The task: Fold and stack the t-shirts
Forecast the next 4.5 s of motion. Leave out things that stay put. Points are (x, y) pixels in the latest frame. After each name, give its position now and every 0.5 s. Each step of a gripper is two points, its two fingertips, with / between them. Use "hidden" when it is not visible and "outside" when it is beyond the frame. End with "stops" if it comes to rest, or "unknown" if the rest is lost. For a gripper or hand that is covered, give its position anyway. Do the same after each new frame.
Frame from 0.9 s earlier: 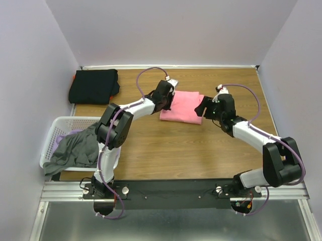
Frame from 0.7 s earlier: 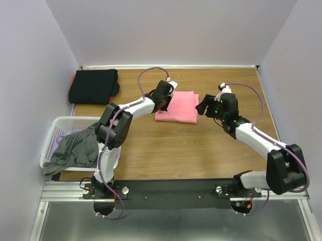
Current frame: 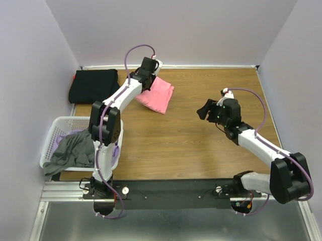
folded pink t-shirt: (155, 94) (137, 88) (122, 80) (115, 78) (108, 75) (102, 74) (100, 75) (99, 78) (98, 79) (97, 80)
robot's left gripper: (143, 85)/(143, 85) (126, 79)/(126, 79) (115, 68)/(115, 68) (105, 66)/(105, 66) (94, 64)/(94, 64) (86, 64)/(86, 64) (80, 65)/(80, 65) (79, 72)/(80, 72) (65, 69)/(81, 69) (114, 69)/(131, 68)

